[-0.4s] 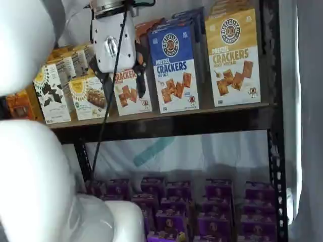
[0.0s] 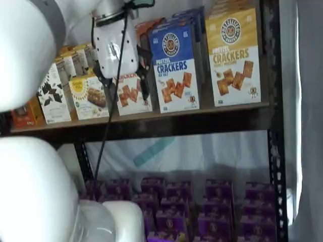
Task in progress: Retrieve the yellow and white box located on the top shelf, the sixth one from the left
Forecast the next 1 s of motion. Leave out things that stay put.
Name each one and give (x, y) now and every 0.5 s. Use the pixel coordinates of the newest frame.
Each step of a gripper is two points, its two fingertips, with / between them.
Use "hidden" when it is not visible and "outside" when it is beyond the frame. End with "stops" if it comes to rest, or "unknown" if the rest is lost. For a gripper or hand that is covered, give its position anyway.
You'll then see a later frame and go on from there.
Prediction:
gripper: (116, 102)/(145, 98) (124, 102)/(152, 97) (146, 96)/(174, 88)

